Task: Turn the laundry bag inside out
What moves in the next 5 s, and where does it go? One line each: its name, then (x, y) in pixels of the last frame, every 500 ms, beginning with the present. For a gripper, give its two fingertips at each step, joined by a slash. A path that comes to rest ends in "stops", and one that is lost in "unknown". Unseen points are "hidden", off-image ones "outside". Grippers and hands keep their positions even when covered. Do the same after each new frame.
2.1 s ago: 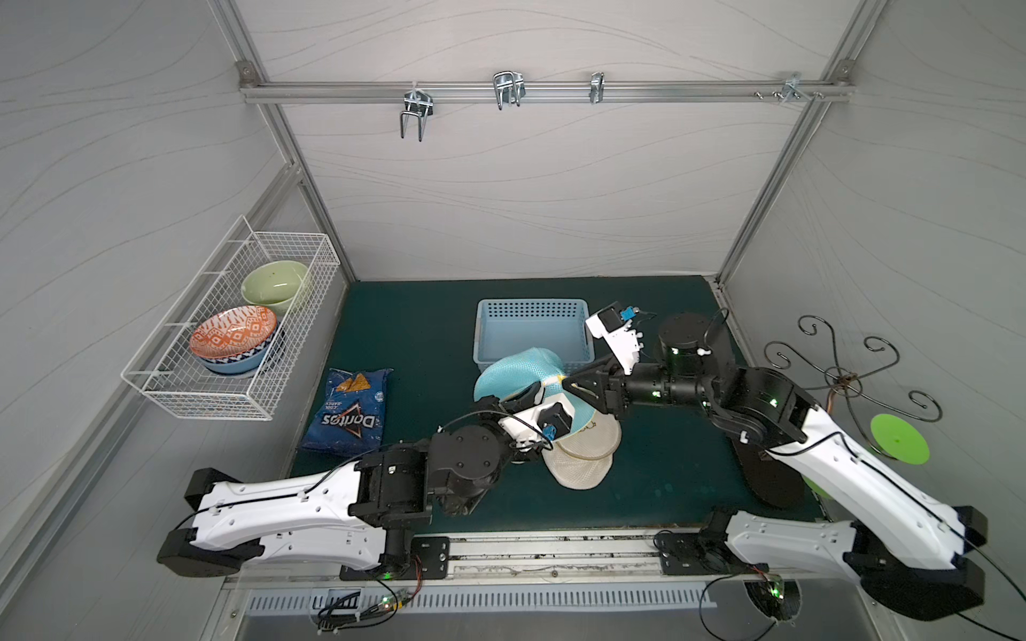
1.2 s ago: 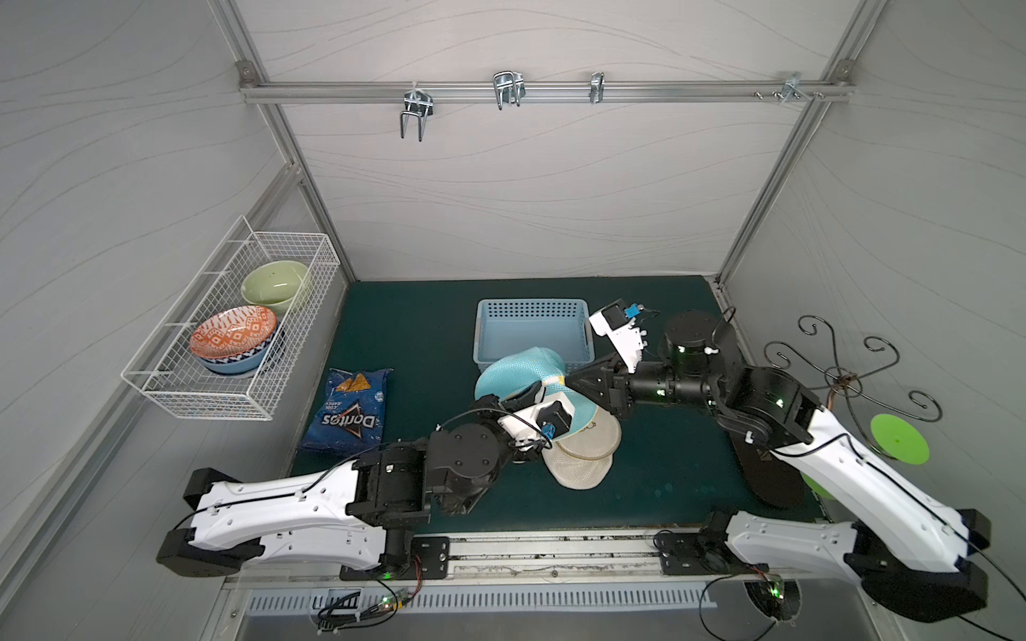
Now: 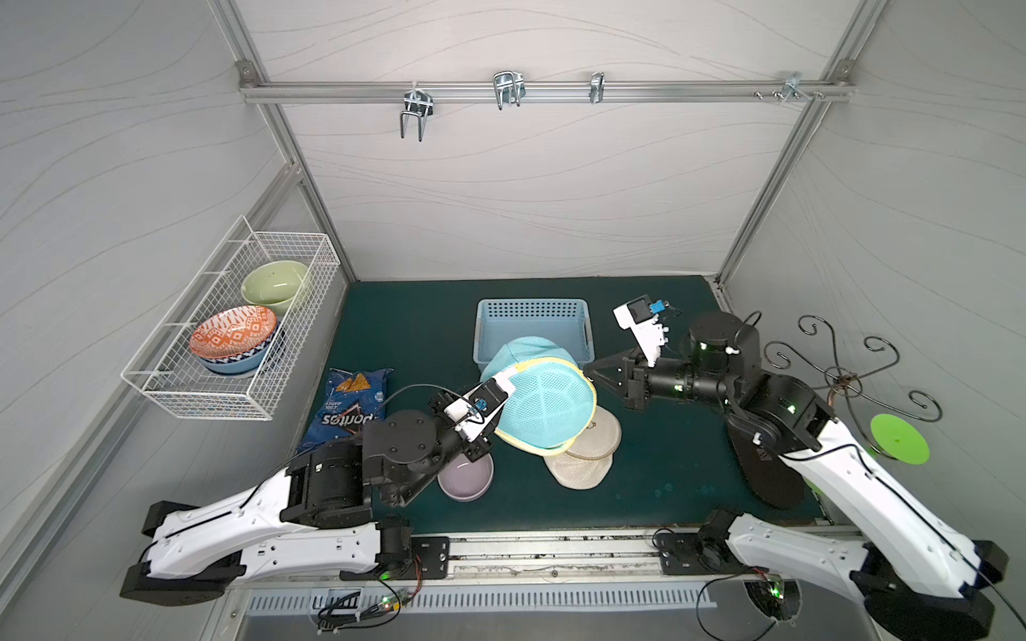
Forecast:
teal mesh laundry bag with yellow trim: (539, 397) (527, 388) (544, 415) (558, 435) (543, 418) (529, 401) (522, 398) (517, 395) (532, 386) (558, 425) (528, 431)
left gripper: (516, 388)/(523, 413) (480, 377)/(501, 401) (501, 381)/(517, 401) (519, 384)/(530, 400) (518, 382)/(524, 392) (517, 379)/(519, 385) (509, 380)/(509, 383) (495, 374)/(505, 387) (489, 356)/(520, 389) (510, 364)/(533, 391) (537, 379)/(556, 411)
right gripper: (583, 369)/(583, 373) (560, 354)/(560, 359) (554, 369)/(555, 374) (548, 381)/(550, 385) (549, 375)/(550, 380) (550, 370)/(550, 374) (561, 372)/(561, 377) (570, 373)/(570, 378) (555, 364)/(555, 369) (553, 381)/(554, 386) (545, 383)/(546, 388)

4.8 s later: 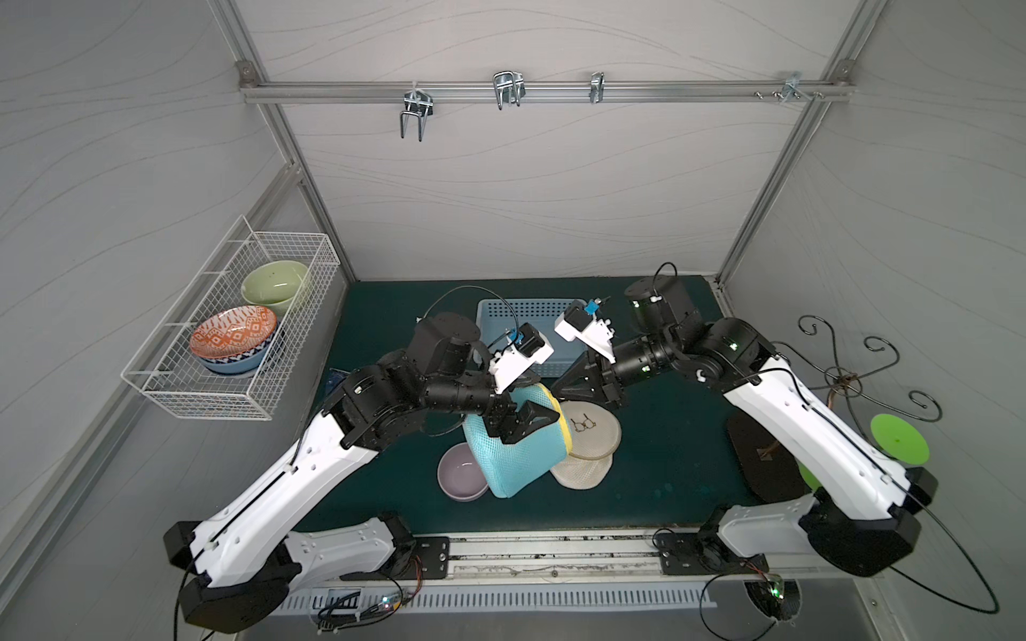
teal mesh laundry bag with yellow trim: (516, 441) (551, 410) (520, 378) (494, 352) (500, 364) (501, 369) (496, 370) (479, 376) (437, 334) (477, 351) (489, 358)
left gripper: (540, 381)/(559, 415) (531, 375)/(550, 402) (525, 373)/(537, 391) (519, 371)/(525, 379) (519, 369)/(522, 376) (519, 367)/(519, 372) (515, 361)/(515, 366) (495, 354)/(495, 359) (451, 319)/(453, 324) (492, 329)/(492, 334) (494, 339)/(494, 344)
right gripper: (548, 388)/(550, 393) (537, 373)/(539, 378) (534, 372)/(535, 377) (536, 368)/(536, 373) (547, 369)/(547, 374) (551, 369)/(551, 374) (546, 362)/(546, 367) (555, 386)/(555, 391) (572, 410)/(569, 419) (591, 351)/(575, 379) (557, 357)/(541, 381)

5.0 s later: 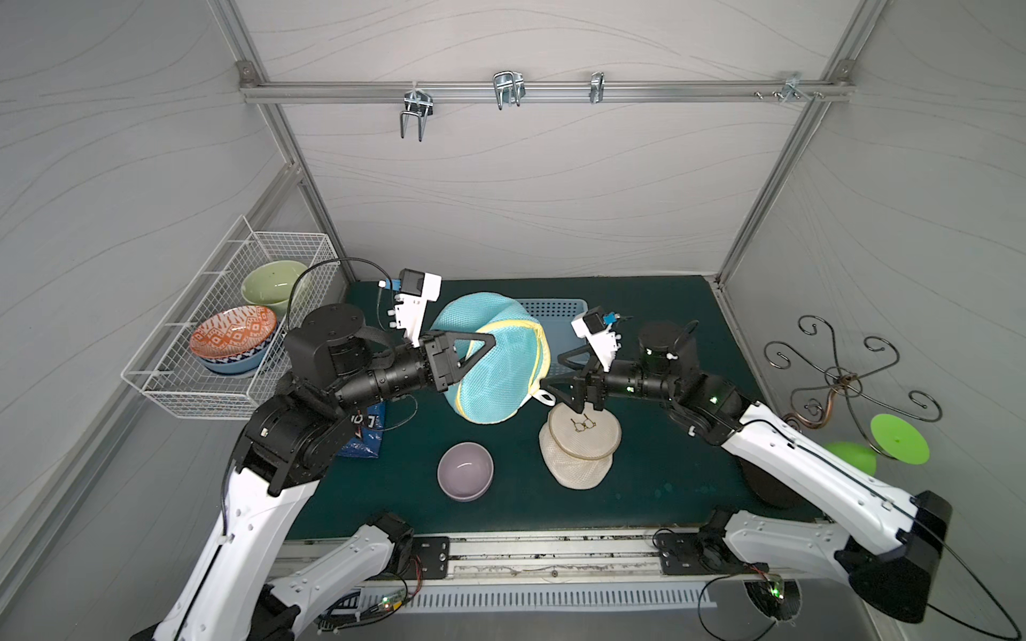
teal mesh laundry bag with yellow trim: (489, 357) (494, 372) (497, 375) (508, 378) (531, 419) (544, 420) (535, 413) (535, 411) (544, 414) (553, 412) (551, 401)
left gripper: (494, 338)/(494, 343) (500, 351)/(500, 356) (499, 357)/(499, 362) (497, 362)/(497, 367) (507, 377)/(507, 382) (505, 390)/(519, 408) (505, 392)/(520, 412) (505, 390)/(517, 406) (514, 394)/(525, 409) (519, 387)/(520, 392) (517, 377)/(517, 381)
right gripper: (558, 357)/(540, 383) (547, 354)/(547, 359) (556, 370)/(542, 401) (547, 367)/(547, 372) (559, 397)/(560, 402) (562, 387)/(564, 392) (559, 386)/(561, 391) (558, 388)/(559, 393) (558, 386)/(560, 391) (557, 365)/(555, 373) (539, 357)/(535, 369)

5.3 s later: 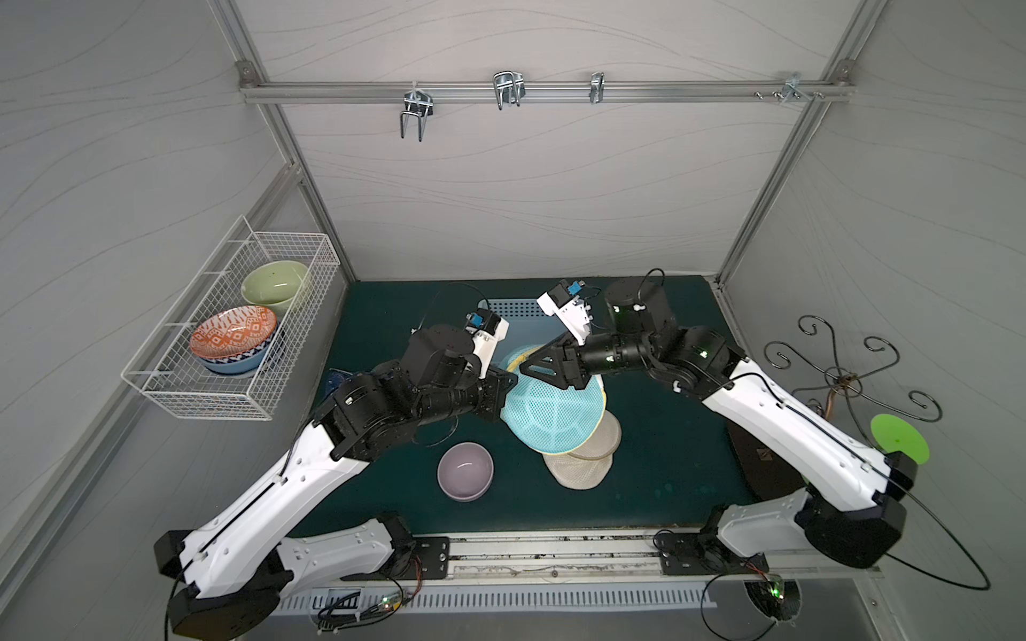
teal mesh laundry bag with yellow trim: (551, 401) (551, 401) (550, 401) (543, 397) (527, 390) (525, 396) (524, 395) (516, 393) (509, 400) stops
left gripper: (516, 377)/(516, 381) (517, 378)/(517, 383) (516, 378)/(516, 383) (514, 374)/(514, 379) (500, 370)/(500, 375) (495, 373)/(495, 378) (495, 376)/(495, 380) (488, 380)/(488, 385) (477, 368)/(481, 383) (441, 356)/(448, 380) (419, 369)/(425, 389)
right gripper: (521, 362)/(519, 370) (516, 362)/(515, 369) (513, 362)/(512, 368) (520, 363)/(520, 368) (555, 364)/(555, 369) (580, 371)/(580, 376) (601, 368)/(590, 379) (611, 361)/(595, 377) (622, 354)/(601, 370) (662, 348)/(630, 356) (678, 344)/(640, 348)

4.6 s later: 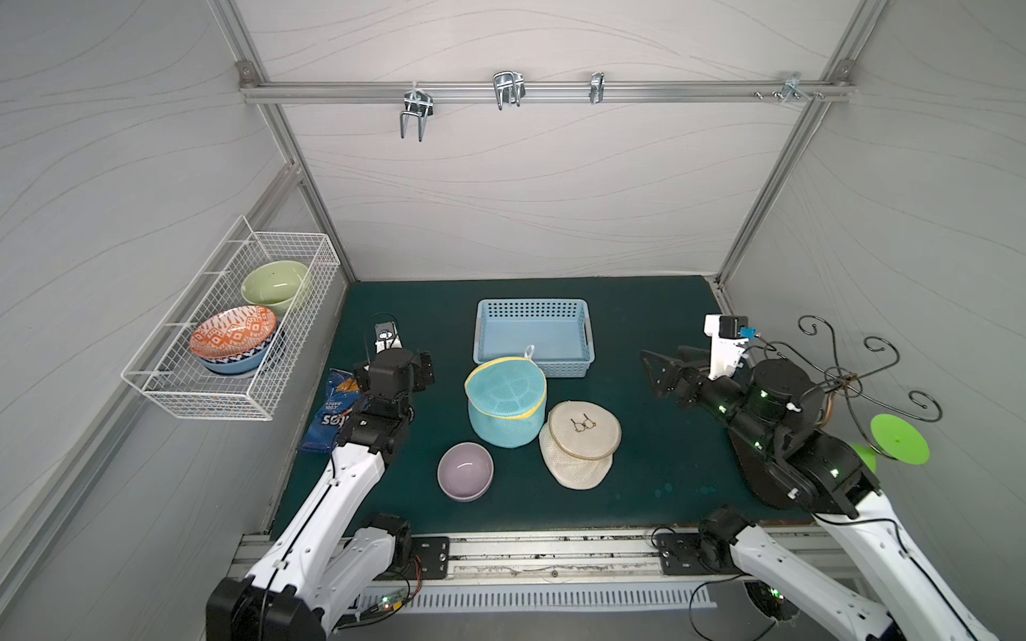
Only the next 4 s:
left gripper: (428, 356)/(434, 380) (415, 373)/(422, 393) (415, 364)/(425, 383) (425, 367)/(433, 386) (434, 370)/(441, 389) stops
right gripper: (677, 348)/(641, 353) (678, 343)/(640, 346) (673, 343)/(633, 346) (669, 343)/(636, 338) (665, 344)/(639, 333) (659, 364)/(655, 382) (654, 370)/(650, 387) (648, 361)/(644, 380) (648, 361)/(644, 380)

